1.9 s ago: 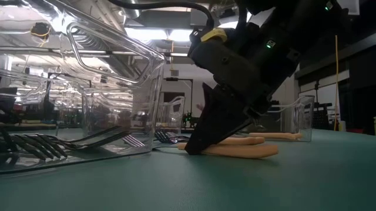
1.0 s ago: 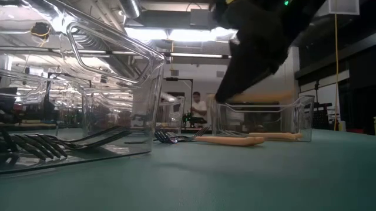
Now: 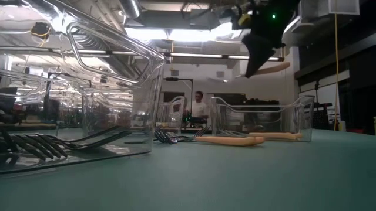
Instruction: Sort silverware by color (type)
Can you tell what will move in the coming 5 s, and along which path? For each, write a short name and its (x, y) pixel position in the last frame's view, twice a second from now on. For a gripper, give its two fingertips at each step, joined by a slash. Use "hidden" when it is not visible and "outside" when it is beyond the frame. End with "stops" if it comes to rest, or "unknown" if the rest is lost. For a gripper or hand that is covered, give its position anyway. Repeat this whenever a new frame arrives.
fork with tan wooden handle: (252, 73) (269, 91) (270, 111) (266, 124) (266, 125) (264, 131) (263, 135) stops
robot's left gripper: outside outside outside outside outside outside outside (171, 45)/(173, 43) (163, 112)/(165, 112) (162, 130)/(164, 130) (157, 141)/(159, 141)
robot's right gripper: (247, 76)/(248, 75) (263, 89)/(264, 89) (260, 118)/(261, 118) (261, 128)/(261, 128) (261, 128)/(261, 128) (260, 128)/(261, 127) (260, 128)/(261, 128) (256, 127)/(258, 126) (256, 127)/(258, 126) (253, 126)/(255, 125) (251, 125)/(253, 124)

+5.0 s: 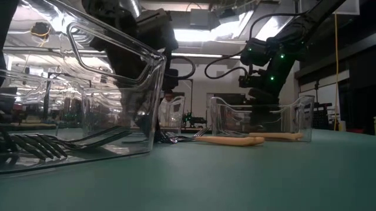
black metal fork: (167, 138) (167, 138) (169, 138) (176, 131) (185, 121) (195, 110) (188, 69) (171, 33) (110, 19) (66, 30) (60, 64)
robot's left gripper: (157, 141)/(159, 141) (155, 143)/(157, 143) (156, 142)/(157, 142) (157, 141)/(157, 141) (169, 130)/(170, 130) (175, 114)/(176, 114) (175, 77)/(175, 76) (147, 29)/(146, 27) (80, 26)/(78, 25) (62, 29)/(59, 28) (58, 58)/(55, 57)
robot's right gripper: (251, 125)/(253, 124) (251, 125)/(253, 124) (251, 125)/(253, 124) (251, 124)/(253, 124) (251, 124)/(253, 124) (251, 125)/(253, 124) (251, 125)/(253, 124) (251, 125)/(253, 124) (251, 125)/(253, 124) (251, 124)/(253, 123) (249, 112)/(251, 112)

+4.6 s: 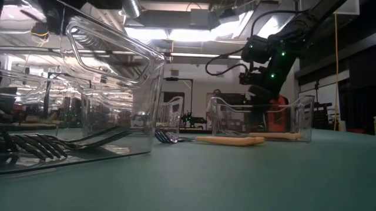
black metal fork: (59, 33) (60, 71) (61, 110) (50, 132) (47, 136) stops
robot's left gripper: (58, 33)/(55, 32) (57, 66)/(54, 65) (48, 109)/(45, 109) (37, 128)/(28, 129) (41, 130)/(23, 131) (44, 109)/(27, 108) (69, 58)/(55, 52) (140, 46)/(135, 41) (190, 52)/(191, 48) (194, 55)/(193, 53) (199, 57)/(196, 56)
robot's right gripper: (251, 122)/(252, 122) (249, 110)/(250, 110) (244, 104)/(245, 105) (240, 102)/(242, 103) stops

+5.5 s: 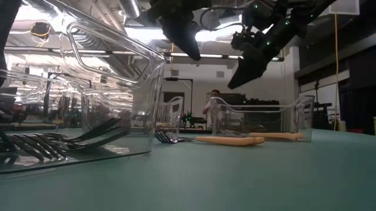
iridescent rainbow fork: (182, 139) (182, 139) (182, 139) (182, 139) (182, 139) (182, 139) (180, 138) (179, 138) (183, 129) (193, 107) (211, 76)
robot's left gripper: (199, 59)/(196, 58) (192, 97)/(191, 97) (185, 125)/(188, 125) (182, 128)/(187, 129) (178, 138)/(184, 139) (179, 141)/(184, 141) (181, 144)/(182, 144) (185, 139)/(185, 139) (185, 137)/(186, 138) (199, 113)/(199, 113) (217, 76)/(217, 76)
robot's right gripper: (229, 87)/(231, 89) (228, 85)/(229, 86) (228, 85)/(229, 86) (229, 85)/(230, 86) (229, 86)/(230, 87) (229, 86)/(230, 87) (229, 86)/(230, 87) (229, 86)/(230, 87) (231, 74)/(232, 76) (237, 64)/(238, 66) (257, 53)/(258, 55)

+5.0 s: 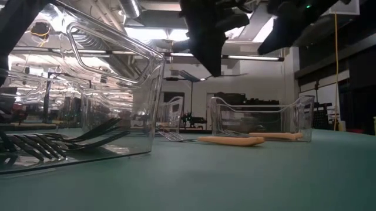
iridescent rainbow fork: (211, 76) (222, 69) (227, 66) (234, 60) (241, 56) (246, 61) (253, 65) (268, 70) (283, 75) (324, 98) (324, 98)
robot's left gripper: (217, 76)/(217, 76) (226, 67)/(227, 67) (231, 61)/(231, 61) (238, 56)/(238, 56) (245, 50)/(245, 50) (249, 47)/(250, 47) (249, 46)/(250, 46) (257, 49)/(258, 48) (269, 41)/(269, 41) (273, 36)/(275, 34) (276, 38)/(282, 31)
robot's right gripper: (257, 53)/(258, 55) (271, 43)/(273, 47) (253, 52)/(255, 57) (249, 48)/(251, 54) (248, 46)/(250, 53) (248, 47)/(250, 52) (249, 49)/(249, 49) (249, 46)/(249, 46) (264, 62)/(264, 62) (294, 79)/(294, 79) (294, 76)/(294, 76)

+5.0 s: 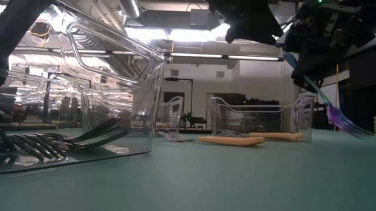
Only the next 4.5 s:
iridescent rainbow fork: (324, 98) (313, 91) (301, 84) (294, 83) (271, 77) (222, 56) (170, 36) (144, 44) (147, 71) (156, 89)
robot's left gripper: (276, 38)/(282, 31) (283, 36)/(288, 30) (284, 34)/(288, 29) (288, 29)/(288, 29) (284, 32)/(284, 32) (232, 16)/(232, 16) outside (149, 12)/(149, 12) (169, 47)/(169, 47) (157, 69)/(157, 69)
robot's right gripper: (294, 76)/(294, 76) (289, 63)/(289, 63) (279, 49)/(279, 49) (278, 50)/(278, 50) (275, 49)/(272, 55) (274, 40)/(272, 46) (269, 49)/(267, 54) (261, 46)/(260, 51) stops

